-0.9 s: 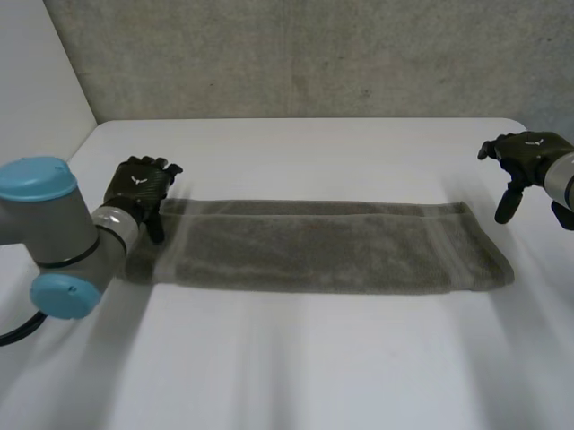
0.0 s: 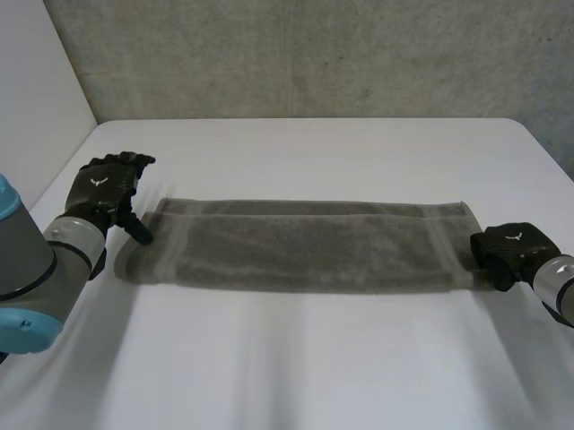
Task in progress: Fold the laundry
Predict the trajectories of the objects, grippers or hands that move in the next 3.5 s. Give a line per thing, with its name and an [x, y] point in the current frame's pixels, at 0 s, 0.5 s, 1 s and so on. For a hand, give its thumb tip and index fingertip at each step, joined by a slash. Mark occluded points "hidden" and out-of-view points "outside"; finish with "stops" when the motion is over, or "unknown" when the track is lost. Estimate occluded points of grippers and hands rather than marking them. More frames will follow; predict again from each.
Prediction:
gray towel: [316, 246] [368, 256] [316, 260] [316, 260] [288, 267] [271, 272] stops
left robot hand: [149, 241]/[153, 160] [149, 241]/[153, 159] [152, 245]/[158, 163] [159, 247]/[164, 166] [179, 222]/[184, 130] [207, 247]/[212, 157] [228, 258]/[235, 166] [224, 182]/[231, 71]
right robot hand: [499, 288]/[475, 253] [536, 191]/[519, 152] [255, 283]/[239, 256] [423, 312]/[393, 260] [342, 287]/[301, 225] [302, 286]/[261, 216] [340, 251]/[317, 167] [378, 168]/[368, 65]

